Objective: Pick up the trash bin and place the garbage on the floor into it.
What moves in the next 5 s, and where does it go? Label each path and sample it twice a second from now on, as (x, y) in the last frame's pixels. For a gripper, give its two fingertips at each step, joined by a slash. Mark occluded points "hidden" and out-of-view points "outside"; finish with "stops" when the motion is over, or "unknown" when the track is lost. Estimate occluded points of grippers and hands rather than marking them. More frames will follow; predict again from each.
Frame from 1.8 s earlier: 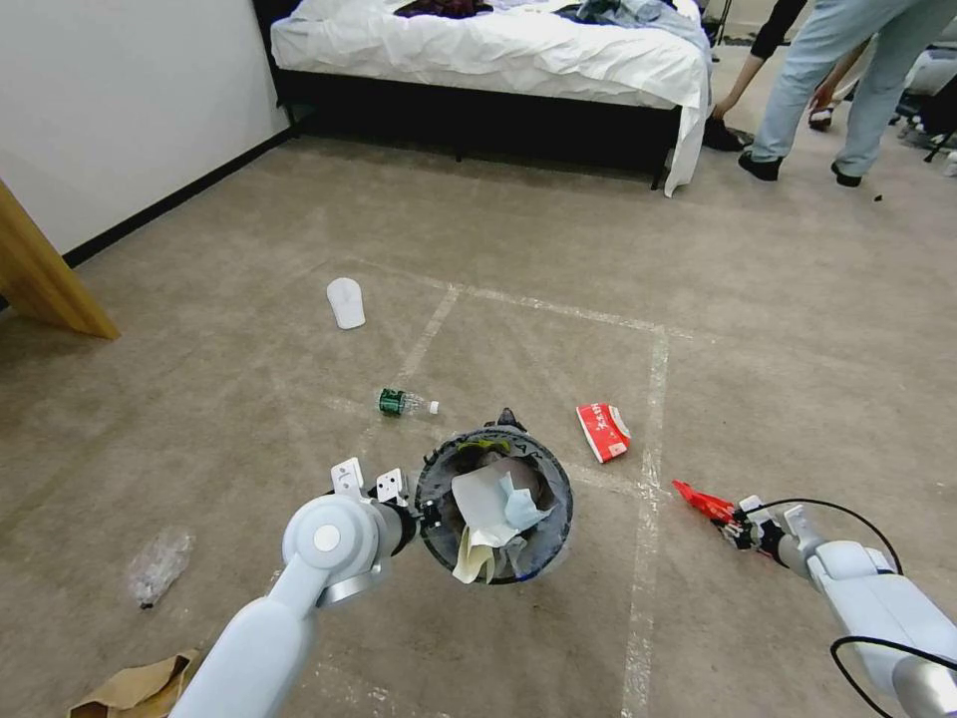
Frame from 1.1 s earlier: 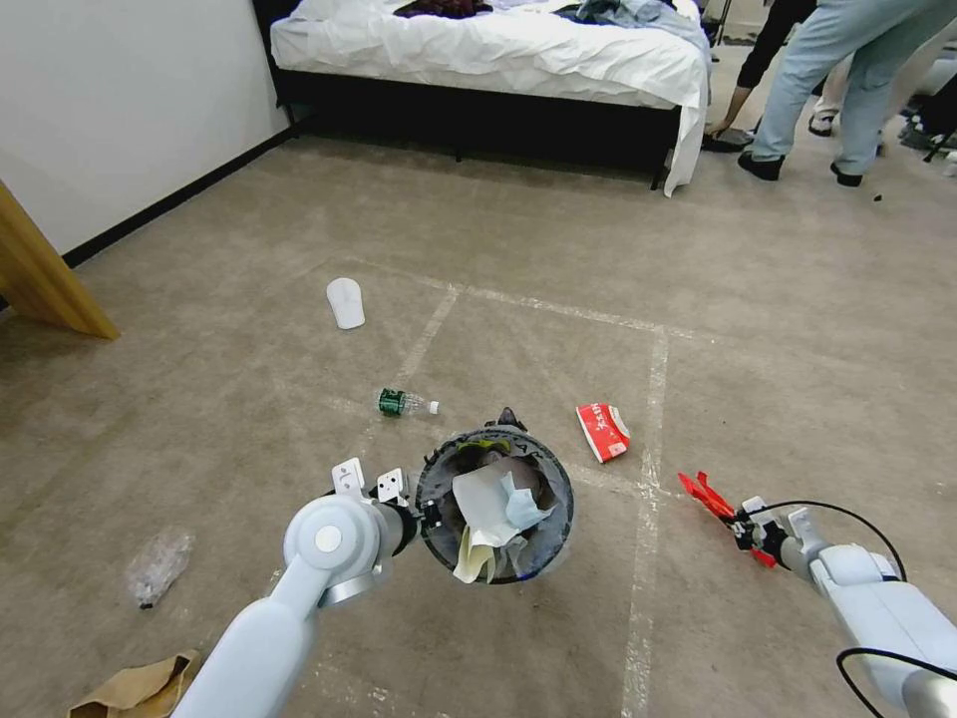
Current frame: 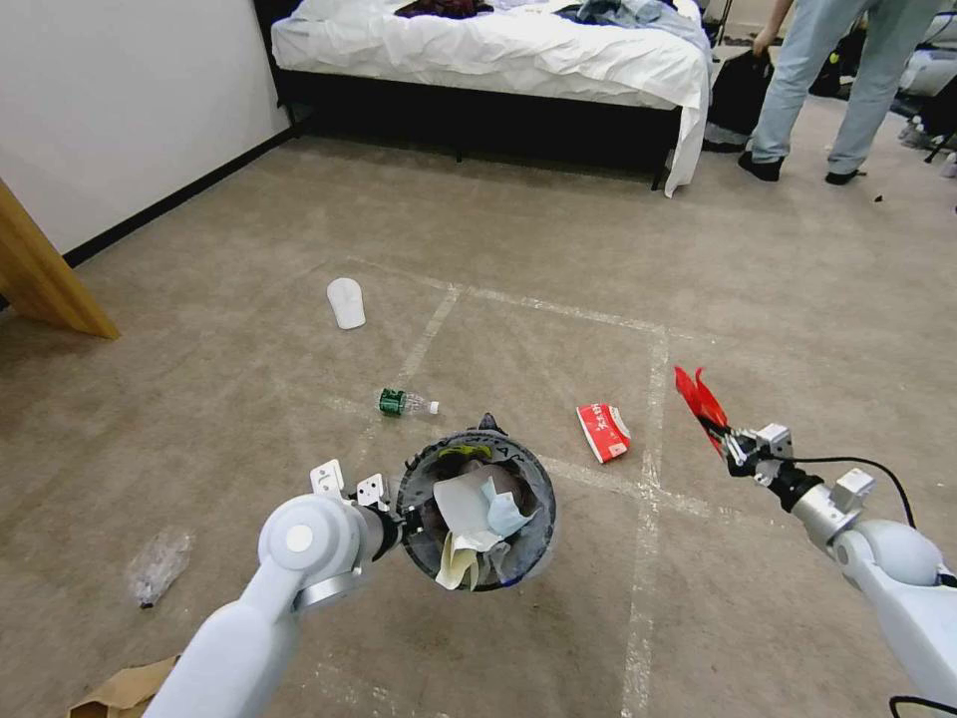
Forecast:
black mesh trash bin: (477, 509) (498, 529) (515, 547) (520, 555) (526, 552) (528, 549) (525, 545) (524, 545) (521, 547) (515, 547) (502, 547)
red plastic bag: (706, 408) (650, 406) (594, 411) (535, 447) (519, 495) (511, 525) (515, 528) (501, 543) (490, 561) (485, 568) (473, 570)
robot's left gripper: (421, 528)/(421, 527) (441, 549)/(441, 549) (446, 556)/(446, 556) (452, 560)/(452, 560) (461, 559)/(462, 559) (463, 558)/(463, 558) (462, 560)/(462, 560) (459, 559)/(460, 559) (456, 559)/(456, 559) (452, 558)/(453, 558) (436, 559)/(436, 559)
robot's right gripper: (702, 413)/(702, 413) (655, 385)/(655, 386) (570, 424)/(570, 425) (527, 461)/(527, 462) (513, 517)/(513, 517) (507, 544)/(507, 545) (514, 546)/(514, 546) (512, 525)/(511, 548) (518, 505)/(519, 582) (526, 506)/(531, 600) (559, 444)/(553, 530)

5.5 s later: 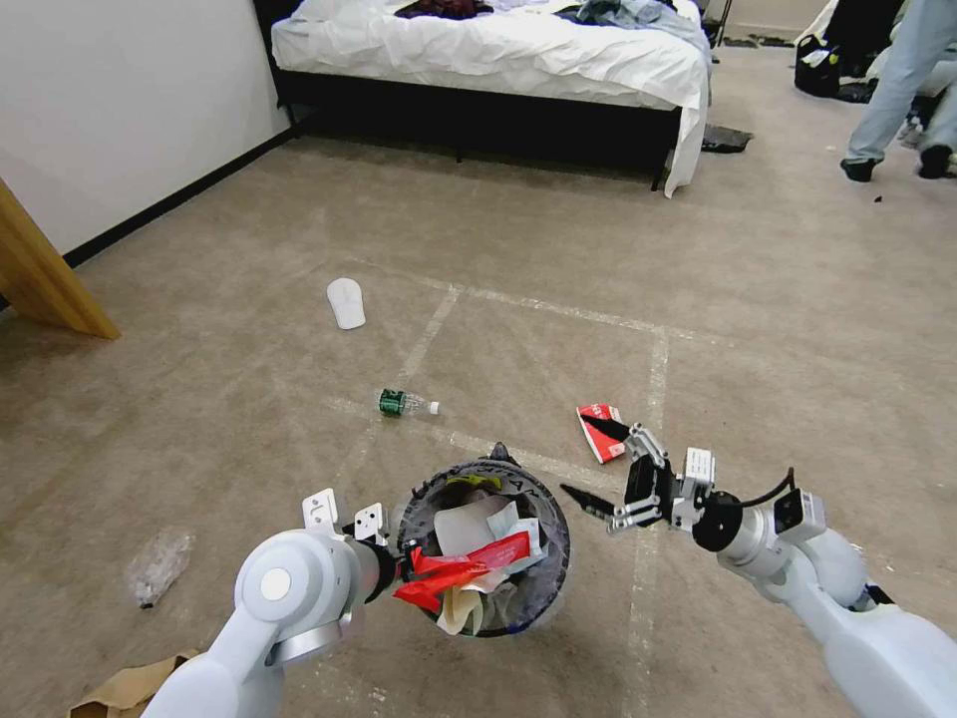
black mesh trash bin: (484, 547) (475, 535) (468, 529) (467, 527) (468, 530) (467, 530) (466, 529) (463, 529) (456, 521) (461, 517) (467, 513)
red plastic bag: (458, 571) (449, 560) (446, 555) (446, 554) (447, 556) (447, 556) (446, 554) (443, 553) (438, 546) (443, 540) (449, 536)
crushed red paper cup: (604, 432) (604, 432) (604, 432) (604, 434) (604, 438) (612, 465) (619, 488) stops
robot's left gripper: (421, 559)/(421, 559) (419, 548)/(419, 548) (406, 547)/(406, 547) (406, 540)/(406, 539) (406, 544)/(407, 544) (408, 542)/(408, 542) (405, 541)/(406, 541) (402, 542)/(403, 542) (398, 532)/(398, 532) (403, 528)/(403, 527) (411, 523)/(411, 523)
robot's right gripper: (592, 413)/(570, 478) (643, 426)/(607, 464) (651, 448)/(610, 478) (656, 455)/(613, 483) (656, 463)/(615, 493) (655, 465)/(614, 495) (653, 463)/(612, 494) (653, 464)/(614, 495) (663, 432)/(625, 457) (685, 441)/(648, 455) (689, 466)/(652, 475)

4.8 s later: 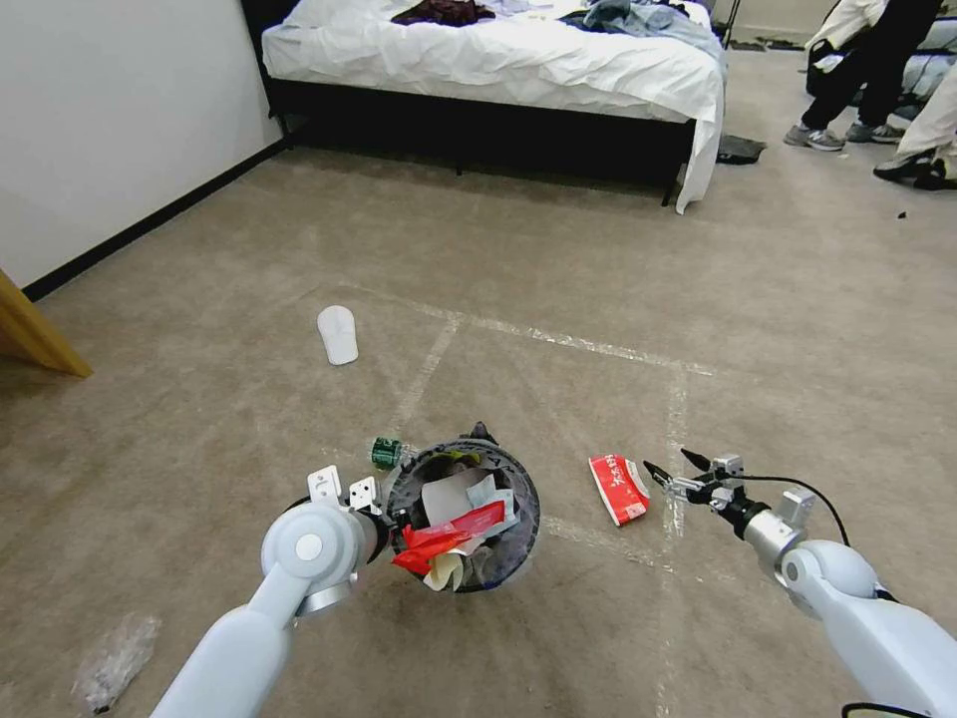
black mesh trash bin: (464, 515) (472, 513) (481, 516) (486, 517) stops
red plastic bag: (446, 537) (455, 536) (464, 538) (467, 541) stops
crushed red paper cup: (619, 489) (619, 489) (619, 489) (618, 490) (610, 490) (601, 488) stops
robot's left gripper: (408, 526)/(408, 526) (416, 524)/(416, 523) (425, 527)/(425, 527) (430, 527)/(430, 527) stops
robot's right gripper: (686, 452)/(649, 463) (689, 478)/(652, 487) (671, 472)/(634, 470) (686, 492)/(646, 484) (658, 496)/(621, 489) (652, 491)/(615, 485) (658, 483)/(620, 478) (653, 479)/(615, 474) (634, 481)/(597, 477) (617, 488)/(580, 484) (617, 487)/(592, 486)

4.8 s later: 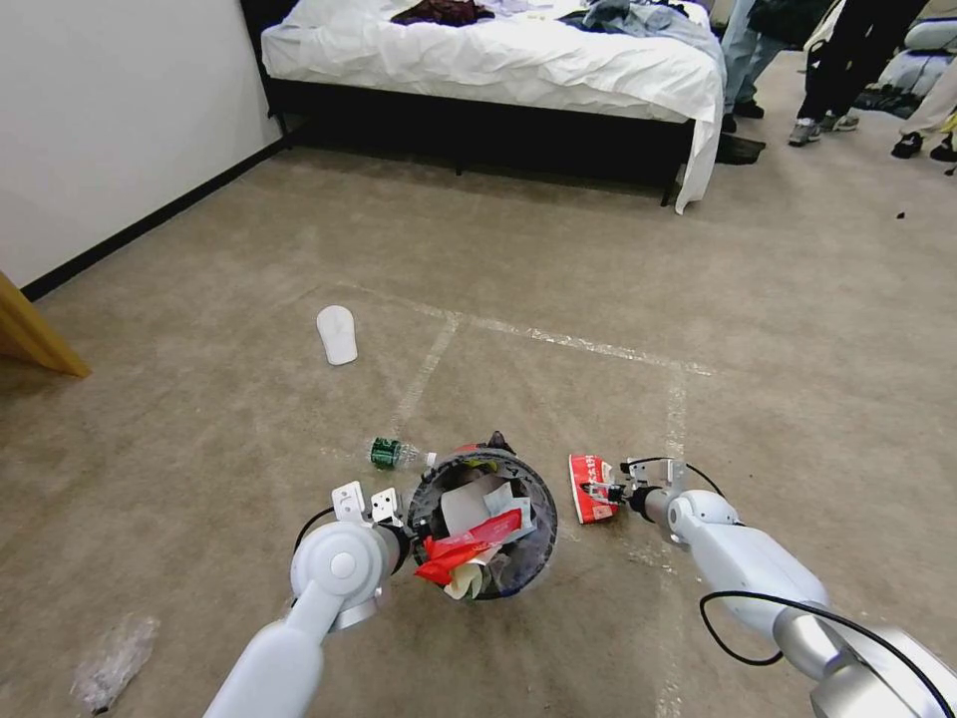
black mesh trash bin: (483, 524) (486, 525) (487, 525) (479, 522) (472, 521) (471, 534) (477, 552) (482, 553) (488, 554) (494, 555) (501, 564)
red plastic bag: (465, 547) (468, 549) (468, 549) (461, 545) (453, 544) (446, 557) (449, 576) (451, 579) (454, 582) (461, 583) (467, 592)
crushed red paper cup: (595, 488) (597, 488) (606, 486) (627, 465) (637, 442) (597, 425) (546, 445) (532, 484) (517, 523) (506, 546) (508, 564)
robot's left gripper: (427, 533)/(427, 533) (429, 535)/(429, 535) (430, 534)/(430, 534) (417, 528)/(418, 528) (419, 532)/(419, 532) (410, 551)/(410, 551) (411, 561)/(411, 561) (411, 562)/(411, 562) (421, 565)/(421, 565) (430, 569)/(430, 569) (436, 571)/(436, 571)
robot's right gripper: (617, 487)/(585, 484) (611, 487)/(600, 486) (611, 485)/(610, 485) (636, 454)/(635, 454) (654, 443)/(654, 443) (596, 415)/(596, 415) (539, 443)/(539, 444) (511, 524)/(511, 525) (525, 528)/(525, 528) (516, 534)/(516, 534) (521, 527)/(521, 570)

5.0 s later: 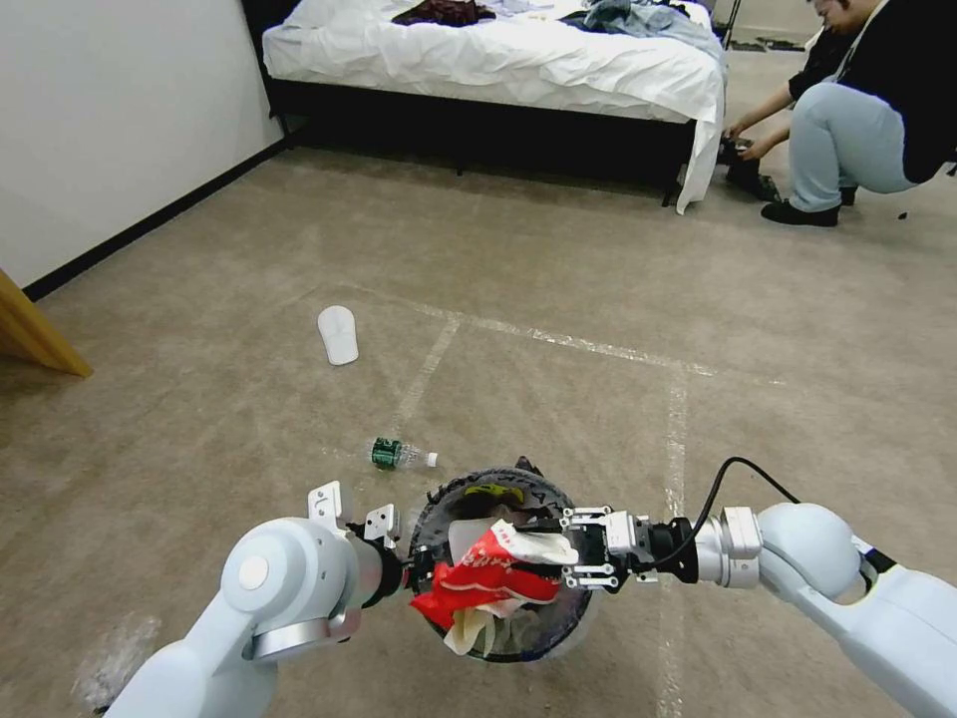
black mesh trash bin: (501, 564) (496, 562) (496, 562) (497, 564) (498, 565) (497, 564) (493, 562) (478, 556) (453, 543) (437, 536) (427, 534)
red plastic bag: (467, 592) (473, 582) (470, 583) (473, 584) (476, 585) (478, 584) (475, 580) (460, 574) (437, 564) (422, 558) (413, 555)
crushed red paper cup: (508, 564) (502, 538) (505, 537) (507, 549) (509, 560) (509, 566) (505, 562) (490, 556) (466, 543) (450, 536) (440, 534)
robot's left gripper: (436, 571)/(436, 571) (430, 572)/(431, 572) (431, 573)/(431, 573) (431, 573)/(432, 573) (432, 576)/(433, 576) (434, 577)/(435, 577) (432, 573)/(432, 573) (413, 564)/(413, 564) (392, 555)/(392, 555) (357, 564)/(357, 564) (348, 557)/(348, 557)
robot's right gripper: (521, 527)/(521, 570) (524, 511)/(528, 600) (521, 509)/(525, 603) (520, 532)/(534, 630) (532, 536)/(551, 627) (537, 530)/(557, 617) (540, 525)/(557, 613) (544, 467)/(547, 556) (562, 423)/(551, 504) (568, 398)/(546, 467) (571, 393)/(545, 456)

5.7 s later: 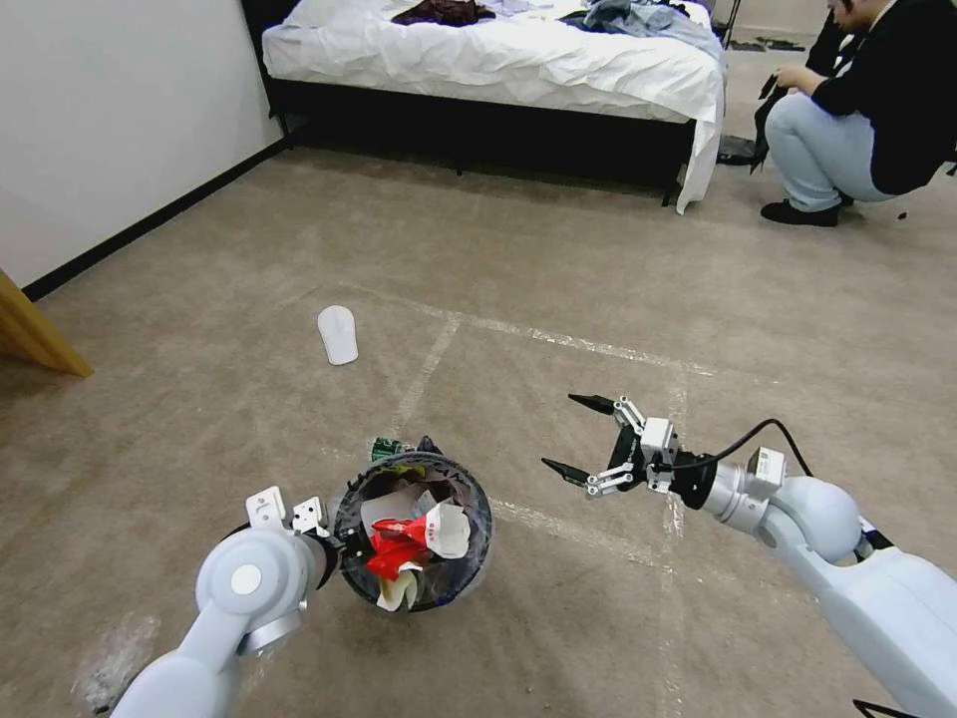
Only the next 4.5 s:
black mesh trash bin: (414, 531) (414, 531) (414, 530) (414, 530) (412, 529) (403, 525) (390, 521) (374, 519) (362, 517) (354, 511)
red plastic bag: (401, 550) (400, 550) (401, 549) (400, 549) (399, 549) (388, 546) (376, 540) (361, 538) (350, 536) (342, 531)
crushed red paper cup: (426, 531) (426, 530) (426, 530) (426, 530) (424, 529) (415, 526) (402, 519) (387, 518) (375, 515) (368, 508)
robot's left gripper: (356, 547)/(356, 547) (354, 546)/(355, 546) (356, 546)/(356, 546) (354, 546)/(355, 545) (354, 544)/(355, 543) (341, 541)/(342, 541) (336, 541)/(337, 541) (310, 540)/(310, 540) (303, 538)/(303, 538) (295, 533)/(296, 533)
robot's right gripper: (575, 398)/(549, 461) (572, 400)/(546, 463) (573, 403)/(547, 465) (571, 405)/(546, 467) (568, 410)/(544, 473) (567, 409)/(543, 473) (567, 411)/(544, 476) (566, 436)/(546, 491) (558, 447)/(537, 493) (528, 461)/(508, 498)

